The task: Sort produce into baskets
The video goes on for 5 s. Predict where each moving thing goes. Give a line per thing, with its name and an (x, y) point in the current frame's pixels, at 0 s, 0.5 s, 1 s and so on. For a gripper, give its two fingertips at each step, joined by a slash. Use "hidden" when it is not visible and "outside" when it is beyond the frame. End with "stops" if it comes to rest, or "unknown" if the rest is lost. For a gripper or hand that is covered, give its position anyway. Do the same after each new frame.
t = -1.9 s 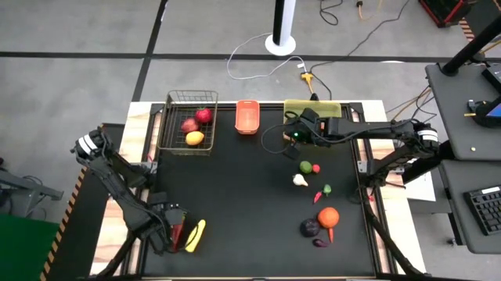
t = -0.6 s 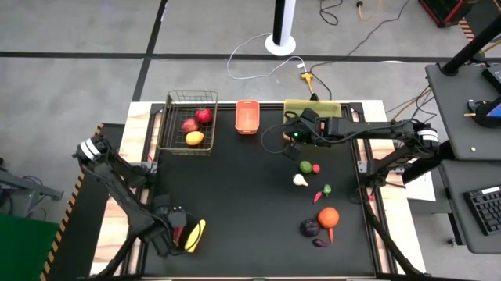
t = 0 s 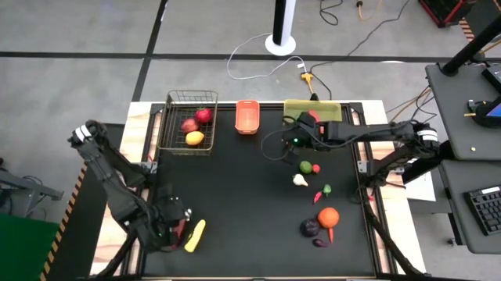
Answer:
small white mushroom: (187, 212) (200, 196) (229, 198) (234, 187) (237, 180) (238, 180) (238, 180) (239, 175) (240, 158) hidden hidden
left gripper: (186, 209)/(185, 215) (198, 194)/(199, 199) (227, 195)/(226, 201) (233, 182)/(232, 188) (236, 175)/(235, 181) (236, 174)/(235, 181) (236, 174)/(236, 180) (237, 170)/(237, 179) (230, 165)/(230, 178) (217, 162)/(218, 176) (207, 160)/(207, 174)
right gripper: (287, 130)/(285, 145) (274, 140)/(272, 156) (266, 154)/(264, 171) (253, 165)/(253, 184) (243, 172)/(244, 190) (238, 173)/(239, 188) (238, 173)/(238, 185) (240, 170)/(238, 180) (243, 153)/(240, 163) (245, 132)/(242, 141) (247, 116)/(245, 126)

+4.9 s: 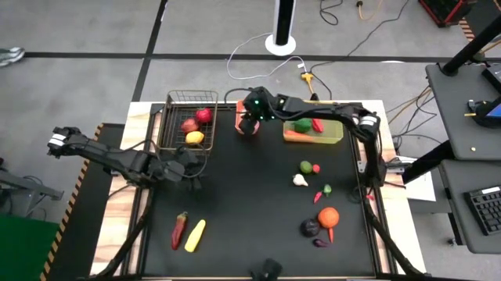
left gripper: (207, 160)/(207, 174) (207, 160)/(207, 174) (207, 160)/(207, 174) (209, 161)/(210, 175) (213, 162)/(215, 176) (215, 161)/(217, 175) (219, 160)/(221, 173) stops
right gripper: (247, 116)/(245, 126) (247, 115)/(245, 126) (247, 114)/(245, 127) (254, 122)/(251, 136) (270, 147)/(266, 161) (288, 169)/(285, 183) (307, 179)/(305, 194) (321, 182)/(321, 197) (326, 182)/(325, 196) stops

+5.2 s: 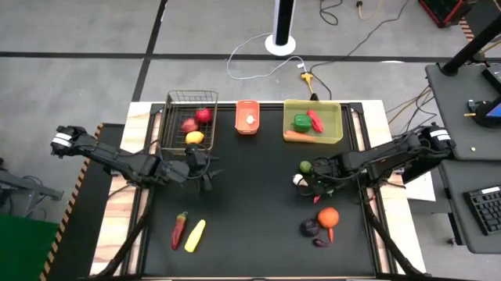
small green broccoli: hidden hidden (260, 173) (253, 174) (248, 175) (248, 174) (247, 172) (247, 164) (244, 152) (241, 141) (242, 132)
left gripper: (220, 158)/(224, 170) (233, 179)/(233, 193) (243, 175)/(243, 188) (247, 171)/(247, 184) (250, 171)/(249, 180) (250, 171)/(249, 178) (250, 168)/(249, 176) (248, 161)/(249, 168) (244, 149)/(246, 156) (240, 137)/(243, 144) (240, 129)/(243, 135)
right gripper: (326, 186)/(326, 193) (302, 169)/(302, 176) (261, 168)/(261, 175) (254, 170)/(255, 177) (250, 171)/(250, 178) (250, 169)/(250, 178) (250, 165)/(251, 178) (252, 159)/(254, 176) (258, 153)/(259, 170) (264, 147)/(264, 164) (266, 144)/(266, 161)

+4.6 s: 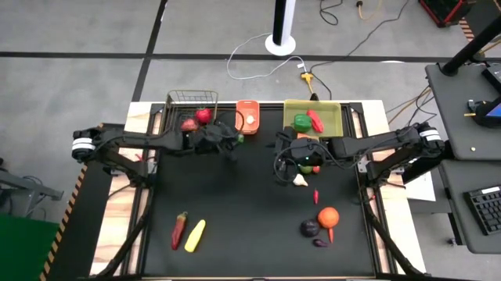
small green broccoli: (240, 138) (242, 130) (244, 123) (246, 116) hidden (247, 126) stops
left gripper: (239, 135)/(242, 141) (240, 128)/(244, 134) (242, 120)/(246, 126) (243, 114)/(248, 121) (243, 116)/(250, 125) (241, 122)/(248, 132) (238, 132)/(243, 142) (235, 143)/(239, 154) (233, 151)/(236, 162) stops
right gripper: (265, 146)/(265, 162) (266, 144)/(266, 160) (266, 142)/(266, 158) (267, 140)/(267, 157) (267, 140)/(267, 157) (271, 141)/(270, 157) (283, 156)/(284, 173) (299, 179)/(304, 198) (314, 200)/(322, 220) (321, 208)/(332, 226) (322, 209)/(333, 226)

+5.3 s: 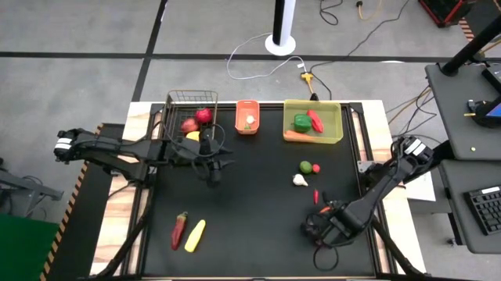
round orange fruit: (328, 218) (326, 214) (323, 208) (313, 198) (283, 184) (267, 178) (263, 177) (262, 176) (262, 176) (260, 174) (250, 165)
left gripper: (233, 151)/(236, 162) (233, 151)/(236, 162) (235, 153)/(238, 164) (242, 157)/(245, 168) (254, 168)/(252, 184) (256, 170)/(253, 190) (257, 167)/(256, 187) (259, 168)/(258, 186) (261, 168)/(259, 185) (258, 166)/(257, 182) (247, 157)/(248, 173)
right gripper: (322, 210)/(333, 226) (320, 206)/(331, 222) (319, 199)/(326, 217) (312, 189)/(315, 208) (287, 174)/(285, 194) (273, 168)/(271, 188) (268, 166)/(267, 187) (268, 166)/(267, 187) stops

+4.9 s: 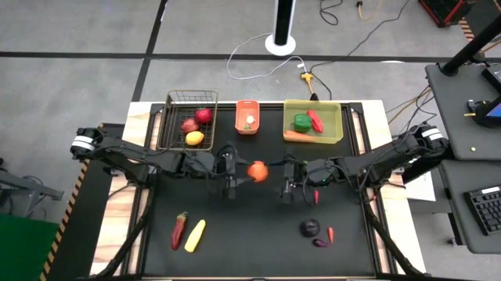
round orange fruit: (258, 172) (220, 139) (203, 126) (201, 127) (199, 127) (200, 128) stops
left gripper: (255, 164)/(255, 180) (215, 132)/(220, 147) (198, 119)/(206, 133) (196, 121)/(205, 133) (195, 122)/(204, 133) (194, 123)/(206, 135) (193, 123)/(208, 136) (191, 123)/(205, 137) (188, 134)/(198, 150) (196, 151)/(201, 167) (202, 163)/(205, 178)
right gripper: (266, 165)/(268, 191) (266, 156)/(269, 182) (266, 152)/(269, 177) (266, 151)/(268, 175) (265, 151)/(267, 173) (265, 151)/(267, 173) (266, 151)/(267, 173) (268, 151)/(268, 173) (268, 151)/(268, 173) (269, 152)/(266, 171) (279, 149)/(274, 166)

